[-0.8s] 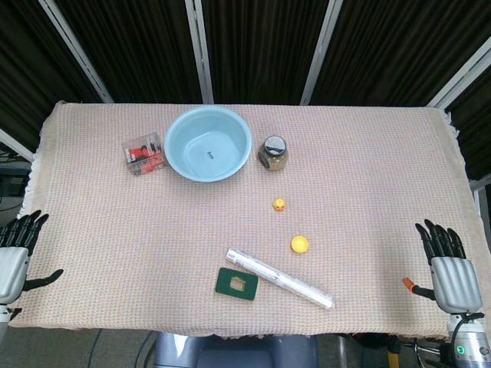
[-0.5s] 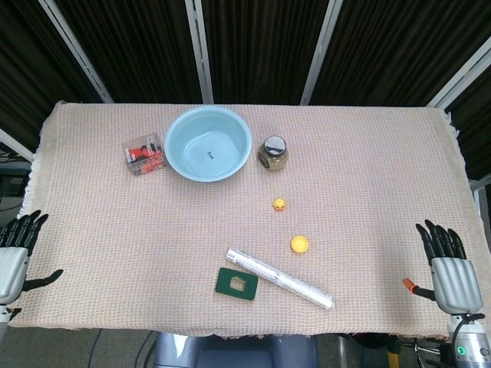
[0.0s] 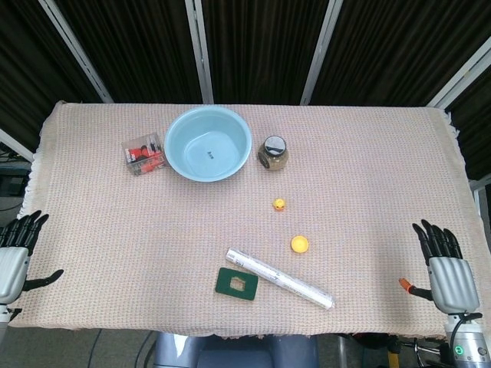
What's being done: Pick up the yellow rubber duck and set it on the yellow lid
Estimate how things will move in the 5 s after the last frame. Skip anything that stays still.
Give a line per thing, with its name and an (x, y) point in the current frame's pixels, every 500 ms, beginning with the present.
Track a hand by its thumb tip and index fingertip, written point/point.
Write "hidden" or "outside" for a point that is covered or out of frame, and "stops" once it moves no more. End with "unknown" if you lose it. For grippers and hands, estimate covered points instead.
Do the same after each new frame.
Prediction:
yellow rubber duck: (279, 205) (279, 205) (279, 205) (279, 205) (279, 205) (278, 205) (275, 205) (281, 217) (292, 230) (299, 236) (301, 240)
right hand: (400, 280)/(414, 224) (366, 247)/(368, 200) (322, 228)/(323, 193) (285, 212)/(285, 189) (277, 212)/(278, 196) (277, 212)/(278, 198) (274, 210)/(275, 197) (282, 223)/(281, 210) (292, 237)/(292, 223) (299, 243)/(298, 229) (301, 247)/(300, 232)

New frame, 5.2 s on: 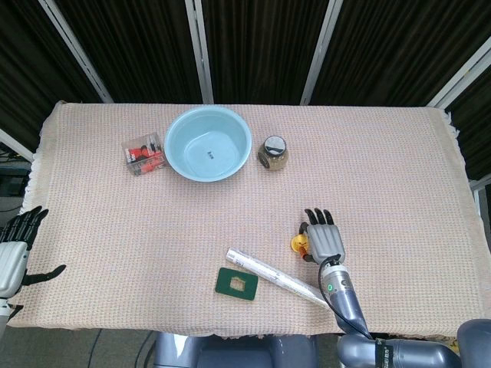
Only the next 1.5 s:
right hand: (302, 248)/(301, 233) (305, 251)/(301, 227) (318, 245)/(314, 206) (355, 261)/(355, 209)

